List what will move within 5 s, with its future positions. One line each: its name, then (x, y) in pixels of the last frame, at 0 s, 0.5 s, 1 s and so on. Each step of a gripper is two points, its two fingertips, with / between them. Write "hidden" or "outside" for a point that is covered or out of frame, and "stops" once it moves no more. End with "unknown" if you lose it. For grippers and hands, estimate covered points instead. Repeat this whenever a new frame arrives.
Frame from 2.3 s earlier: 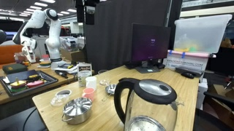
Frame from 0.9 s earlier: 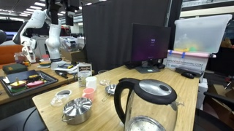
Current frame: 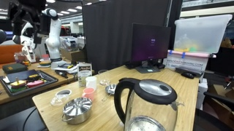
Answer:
gripper: (37, 43)/(18, 36) (29, 49)/(8, 42) (32, 60)/(12, 52) (38, 75)/(20, 68) (39, 74)/(21, 67) (56, 79)/(40, 74) (60, 82)/(46, 79) (62, 83)/(48, 79) (59, 93)/(45, 89) (57, 96)/(43, 93) (59, 98)/(46, 95)

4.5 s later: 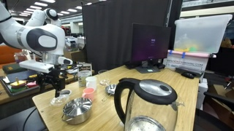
clear glass lid: (59, 100) (59, 100) (59, 100) (60, 100) (60, 100) (62, 100) (63, 95) (70, 79) (82, 70) (85, 70) (90, 66)
gripper: (57, 96)/(43, 93) (59, 98)/(45, 95) (61, 98)/(47, 95) (64, 98)/(51, 94) (65, 100)/(55, 97) (65, 98)/(60, 96) (66, 95)/(61, 94) (71, 76)/(66, 76) (85, 68)/(80, 67) (88, 68)/(83, 68) (91, 65)/(86, 65)

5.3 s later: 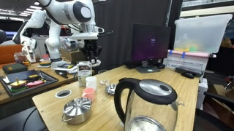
clear glass lid: (94, 63) (103, 63) (103, 65) (102, 69) (103, 69) (103, 69) (104, 70) stops
gripper: (96, 62)/(92, 62) (105, 62)/(101, 62) (105, 64)/(101, 64) (104, 68)/(101, 68) (105, 68)/(101, 68) (105, 68)/(101, 68) (106, 69)/(103, 69) (107, 70)/(103, 70) (110, 68)/(100, 69) (110, 68)/(99, 69) (109, 70)/(101, 70)

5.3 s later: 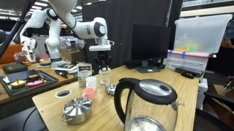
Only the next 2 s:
gripper: (107, 70)/(102, 70) (106, 70)/(103, 70) (105, 71)/(101, 71) (104, 71)/(99, 71) (106, 71)/(95, 71)

